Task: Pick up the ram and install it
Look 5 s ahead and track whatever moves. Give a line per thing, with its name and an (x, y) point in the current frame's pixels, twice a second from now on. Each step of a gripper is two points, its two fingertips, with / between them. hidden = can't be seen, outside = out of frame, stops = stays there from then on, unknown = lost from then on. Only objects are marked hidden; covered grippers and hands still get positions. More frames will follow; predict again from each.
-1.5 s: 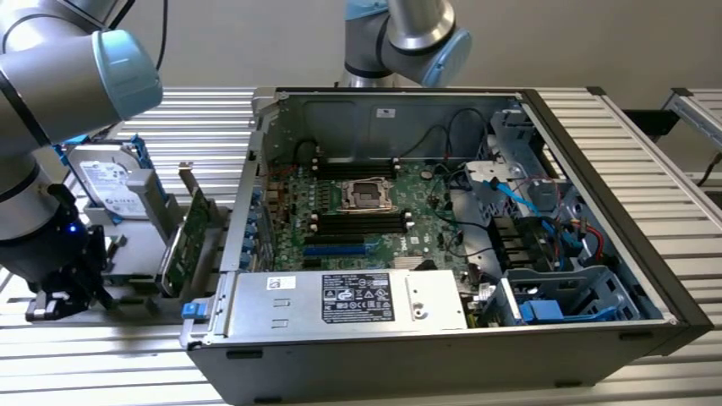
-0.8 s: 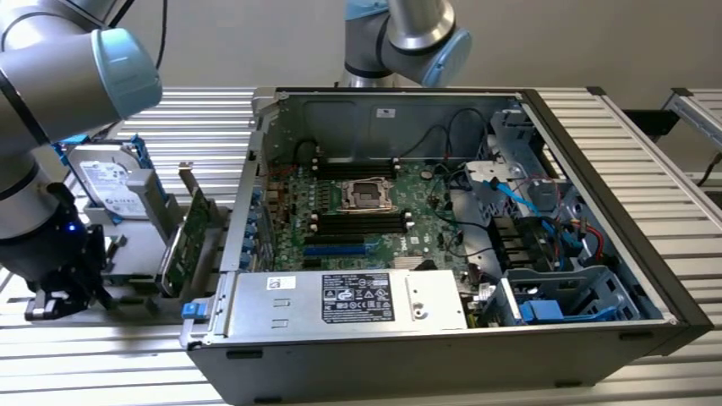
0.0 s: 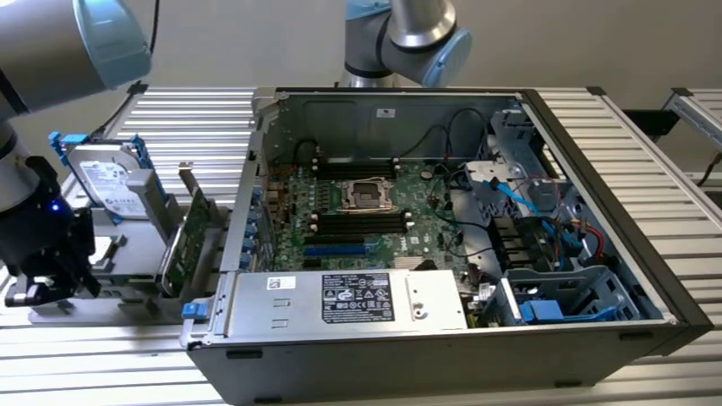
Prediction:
green RAM stick: (80, 293) (80, 282) (80, 271) (80, 259) (82, 248) (89, 234) (98, 220) (106, 203) (120, 189) (136, 177) (157, 170)
gripper: (90, 291)/(89, 294) (83, 282)/(81, 285) (83, 271)/(81, 274) (89, 260)/(88, 262) (97, 247)/(95, 250) (105, 233)/(104, 236) (114, 218)/(113, 221) (124, 202)/(122, 205) (136, 186)/(134, 189) (155, 173)/(153, 176) (178, 171)/(177, 174)

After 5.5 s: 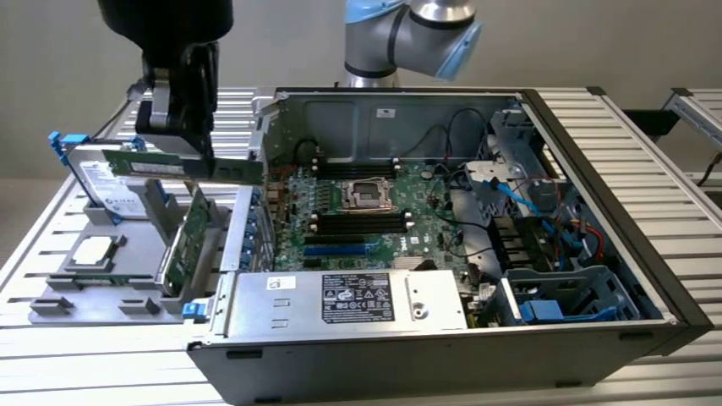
green RAM stick: (184, 167) (206, 152) (229, 141) (250, 134) (274, 131) (298, 130) (318, 131) (329, 134) (337, 134) (343, 133) (350, 130)
gripper: (204, 167)/(203, 170) (225, 152)/(225, 155) (248, 142)/(248, 144) (268, 134)/(268, 137) (291, 131)/(291, 133) (315, 131)/(315, 133) (332, 133)/(333, 135) (343, 136)/(343, 138) (350, 136)/(350, 138) (355, 133)/(356, 135) (361, 132)/(361, 134)

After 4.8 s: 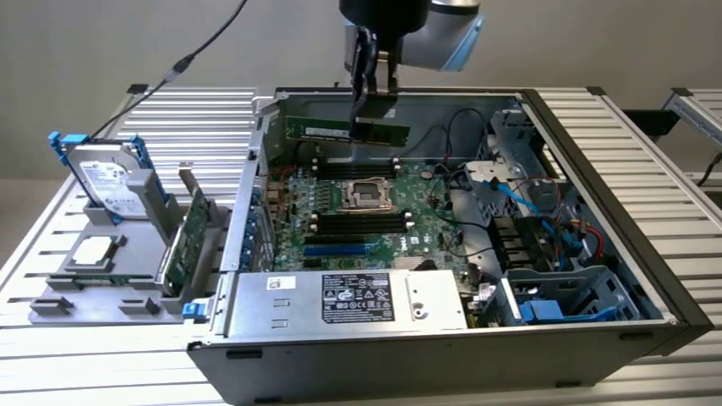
green RAM stick: (347, 131) (354, 130) (359, 129) (364, 127) (368, 127) stops
gripper: (359, 132)/(359, 134) (365, 131)/(365, 133) (370, 130)/(370, 132) (374, 128)/(374, 130) (377, 127)/(378, 129) stops

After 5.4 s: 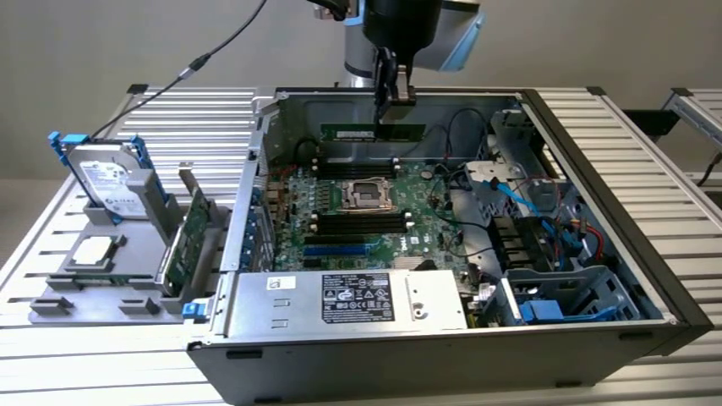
green RAM stick: (372, 132) (372, 140) (372, 148) (371, 156) (370, 163) (370, 169) (369, 175) (369, 180) (368, 186) (368, 192) (368, 197)
gripper: (381, 131)/(381, 133) (380, 140)/(381, 142) (380, 149)/(381, 151) (379, 157)/(380, 159) (379, 163)/(379, 164) (378, 168)/(379, 170) (378, 173)/(378, 175) (377, 179)/(378, 181) (377, 185)/(378, 187) (377, 191)/(377, 193) (376, 197)/(377, 199)

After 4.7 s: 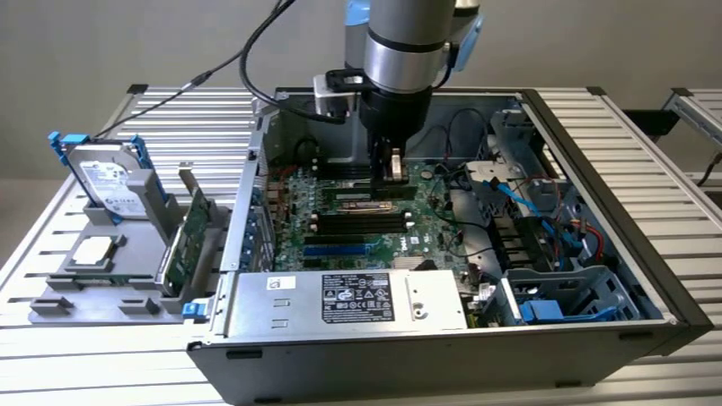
green RAM stick: (368, 194) (367, 200) (367, 205) (366, 210) (364, 213) (363, 215) stops
gripper: (377, 194)/(377, 196) (376, 199)/(376, 201) (375, 204)/(375, 206) (374, 208)/(375, 210) (374, 212)/(374, 214) (373, 214)/(373, 216) stops

